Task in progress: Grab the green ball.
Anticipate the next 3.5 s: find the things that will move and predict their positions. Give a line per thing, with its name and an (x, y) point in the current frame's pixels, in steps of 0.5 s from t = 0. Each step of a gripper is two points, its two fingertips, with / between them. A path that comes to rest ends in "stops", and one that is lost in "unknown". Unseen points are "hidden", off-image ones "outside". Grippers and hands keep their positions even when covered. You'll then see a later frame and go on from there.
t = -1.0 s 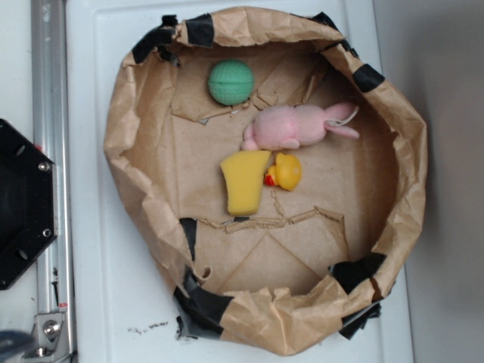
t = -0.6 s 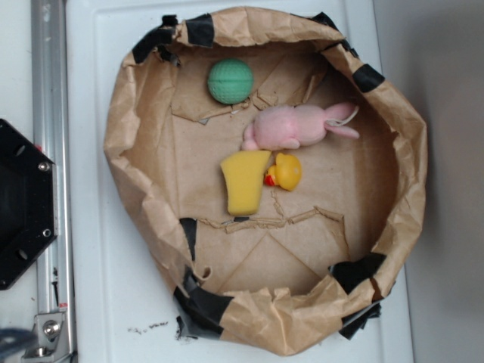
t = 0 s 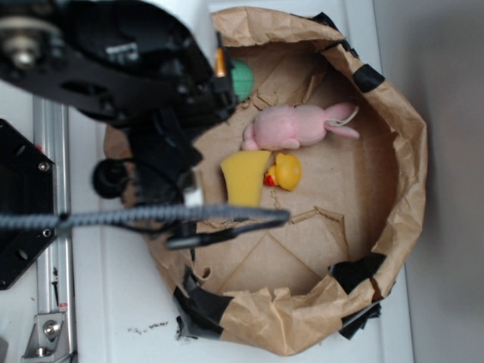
green ball: (231, 82) hidden hidden hidden hidden hidden (226, 74) (210, 57)
yellow sponge: (245, 181) (245, 181) (245, 181) (245, 181) (245, 181) (255, 180) (261, 179) (261, 179)
yellow rubber duck: (284, 172) (284, 172) (284, 172) (284, 172) (284, 172) (293, 172) (299, 172) (299, 172)
black robot gripper: (163, 113)/(208, 117) (220, 118)/(268, 128) (222, 113)/(266, 131) (216, 92)/(261, 110) (210, 72)/(256, 89) (212, 70)/(255, 91) (208, 62)/(248, 86) (193, 43)/(230, 70)

